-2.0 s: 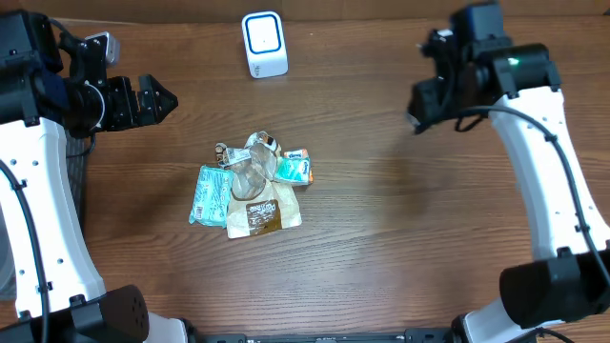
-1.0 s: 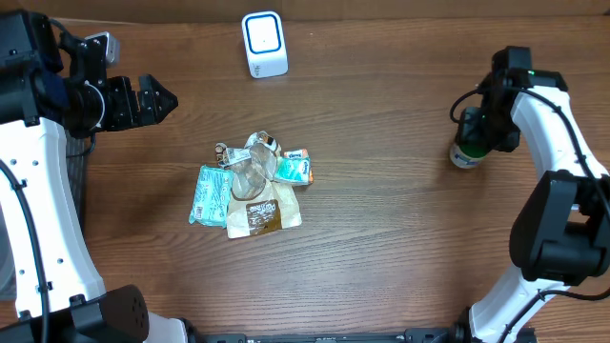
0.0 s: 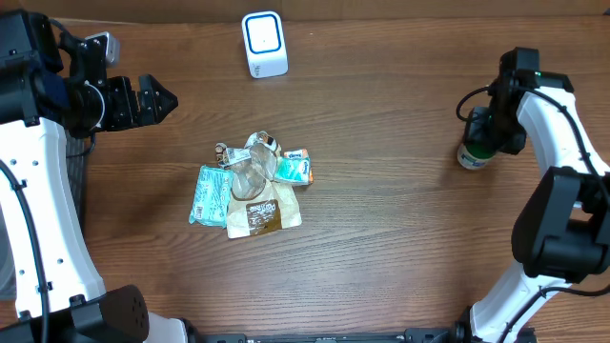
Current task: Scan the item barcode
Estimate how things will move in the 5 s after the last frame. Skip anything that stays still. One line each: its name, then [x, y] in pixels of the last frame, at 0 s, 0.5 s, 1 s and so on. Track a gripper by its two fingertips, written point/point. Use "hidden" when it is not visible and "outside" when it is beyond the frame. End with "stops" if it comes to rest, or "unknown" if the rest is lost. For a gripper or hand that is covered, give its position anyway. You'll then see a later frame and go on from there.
small teal tissue pack: [293, 171] [293, 171] [293, 171] [293, 171] [293, 171] [296, 171] [302, 171] [318, 165] [329, 159] stops
robot's right gripper: [470, 141]/[495, 146] [459, 147]/[502, 155] [445, 102]/[490, 116] [355, 113]/[392, 117] [326, 137]/[349, 135] [267, 152]/[276, 150] [273, 183]/[282, 182] [329, 173]/[336, 172] [351, 138]/[366, 137] [352, 151]/[370, 150] [345, 156]/[359, 156]

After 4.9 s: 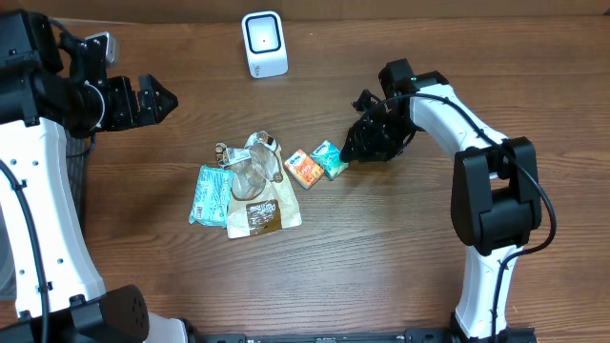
small teal tissue pack: [329, 159] [329, 159] [329, 159] [328, 162] [338, 142] [348, 123] [357, 103] [357, 103] [357, 102] [353, 106] [330, 131]
robot's right gripper: [346, 158]/[360, 158] [341, 157]/[355, 157] [338, 158]/[352, 157] [339, 166]/[346, 166] [345, 170]/[345, 170] [363, 123]/[363, 123] [366, 117]/[366, 117] [366, 117]/[366, 117] [366, 116]/[366, 116] [364, 118]/[364, 118] [346, 133]/[346, 133]

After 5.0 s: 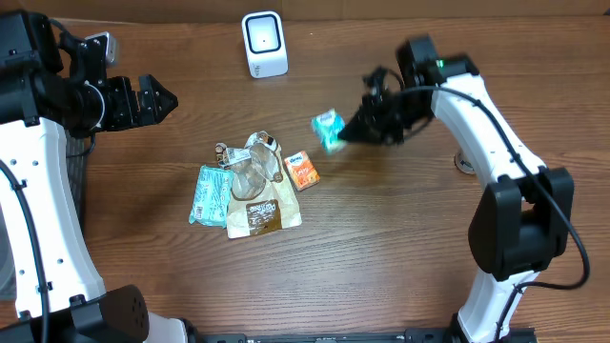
small teal tissue pack: [330, 131] [305, 8] hidden hidden hidden hidden [342, 46] [441, 129] [453, 165] hidden hidden
robot's right gripper: [346, 133]/[346, 133] [322, 17]/[323, 17] [290, 13]/[290, 13] [277, 31]/[277, 30] [278, 32]/[278, 32] [282, 23]/[282, 23] [392, 74]/[392, 74] [452, 140]/[452, 140] [468, 161]/[468, 161] [478, 154]/[478, 154] [470, 133]/[470, 133]

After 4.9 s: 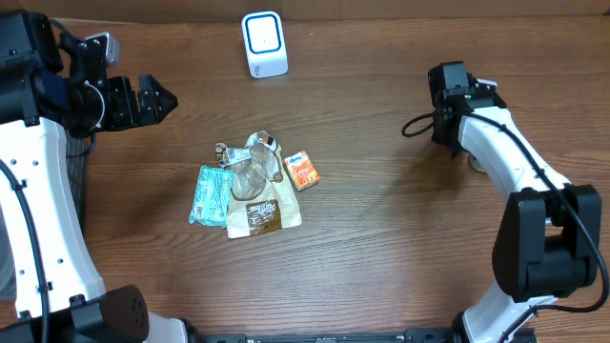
small orange tissue pack: [301, 171] [301, 171] [301, 171] [301, 171] [301, 171] hidden hidden [308, 165] hidden hidden [337, 152]
robot's right gripper: [472, 135]/[472, 135] [464, 135]/[474, 137] [429, 128]/[439, 130] [348, 140]/[355, 141] [307, 156]/[310, 157] [291, 187]/[294, 187] [343, 167]/[346, 168] [312, 148]/[317, 149] [298, 177]/[305, 178] [339, 175]/[350, 173] [358, 143]/[372, 141]

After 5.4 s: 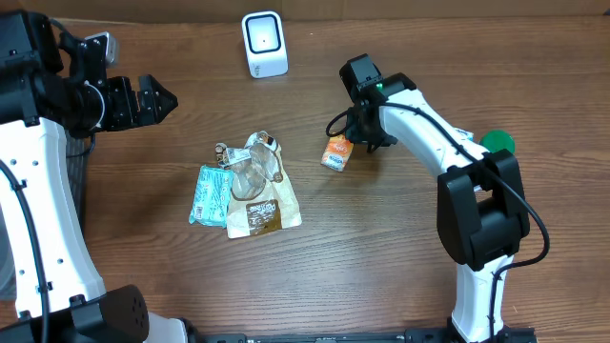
small orange tissue pack: [337, 152] [335, 152] [325, 158] [325, 158] [326, 158] [327, 152] [331, 122] [330, 105] [335, 107] [350, 107] [360, 103]
robot's right gripper: [364, 136]/[378, 137] [356, 138]/[370, 138] [343, 147]/[357, 146] [342, 155]/[357, 157] [336, 167]/[348, 170] [337, 167]/[337, 167] [343, 125]/[343, 126] [343, 122]/[343, 123] [342, 123]/[342, 124] [368, 120]/[368, 120] [371, 119]/[371, 119]

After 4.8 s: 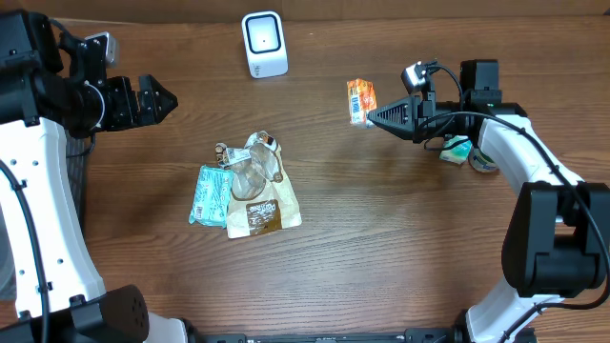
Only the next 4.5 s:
small orange tissue pack: [361, 102] [358, 104] [330, 101] [287, 3] hidden hidden hidden hidden hidden [253, 14]
robot's right gripper: [370, 119]/[370, 119] [365, 122]/[365, 122] [342, 114]/[342, 114] [307, 25]/[307, 25] [280, 29]/[280, 29] [273, 39]/[273, 39] [281, 35]/[281, 35] [280, 38]/[280, 38] [277, 34]/[277, 34] [312, 37]/[312, 37]

